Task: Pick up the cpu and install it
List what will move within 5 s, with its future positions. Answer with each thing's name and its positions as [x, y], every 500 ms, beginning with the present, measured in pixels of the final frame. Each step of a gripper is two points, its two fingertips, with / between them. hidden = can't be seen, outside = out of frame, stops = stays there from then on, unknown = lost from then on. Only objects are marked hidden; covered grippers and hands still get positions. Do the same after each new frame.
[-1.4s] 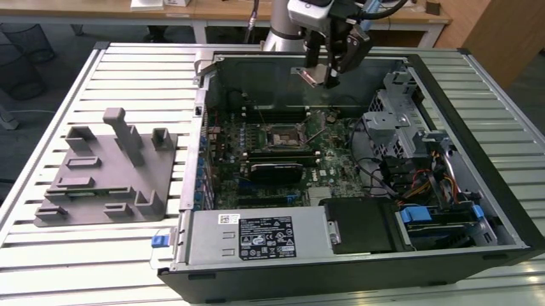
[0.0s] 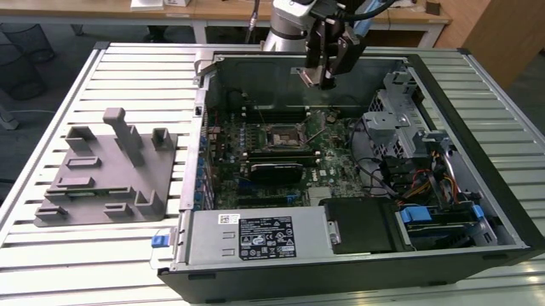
square silver CPU: [313, 76] [312, 77] [311, 77] [310, 77] [309, 79] [308, 81] [307, 83] [306, 85] [304, 88] [302, 90] [300, 93]
gripper: [323, 93]/[311, 75] [321, 93]/[311, 76] [319, 94]/[311, 76] [319, 94]/[310, 76] [318, 94]/[310, 76] [317, 95]/[311, 77] [315, 97]/[309, 80] [312, 101]/[306, 83] [311, 104]/[305, 86] [309, 107]/[303, 90] [305, 109]/[300, 92]

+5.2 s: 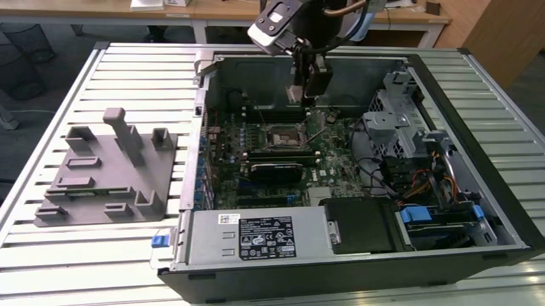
square silver CPU: [299, 94] [298, 95] [297, 98] [295, 100] [294, 102] [293, 105] [292, 106] [291, 108] [290, 110] [289, 112] [288, 114]
gripper: [305, 110]/[299, 92] [304, 111]/[299, 94] [303, 113]/[297, 96] [302, 115]/[296, 98] [301, 118]/[295, 100] [300, 120]/[294, 103] [299, 122]/[294, 105] [297, 125]/[292, 108] [296, 124]/[291, 107] [294, 125]/[290, 109] [292, 128]/[288, 112]

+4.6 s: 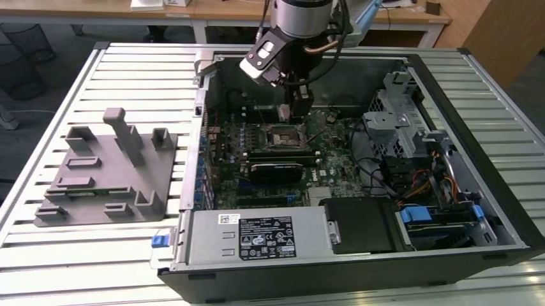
square silver CPU: [289, 112] [288, 115] [287, 118] [287, 119] [287, 120] [286, 122] [286, 123] [286, 124] stops
gripper: [293, 126]/[289, 110] [292, 129]/[287, 113] [291, 132]/[287, 116] [291, 133]/[287, 117] [291, 134]/[287, 118] [290, 137]/[287, 121] [290, 138]/[286, 121] stops

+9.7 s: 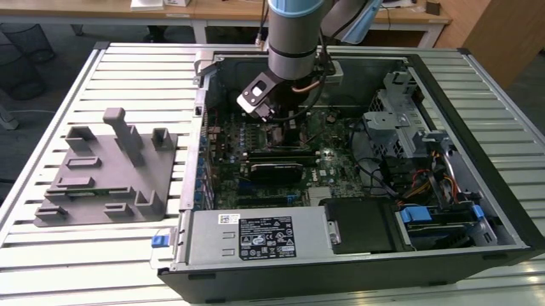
gripper: [286, 148]/[283, 132] [285, 148]/[283, 132] [285, 148]/[283, 133] [285, 148]/[283, 133] [285, 149]/[283, 133] [286, 149]/[283, 131] [286, 148]/[283, 130] [286, 145]/[283, 131] [285, 140]/[284, 134] [285, 136]/[285, 136] [285, 135]/[285, 134]

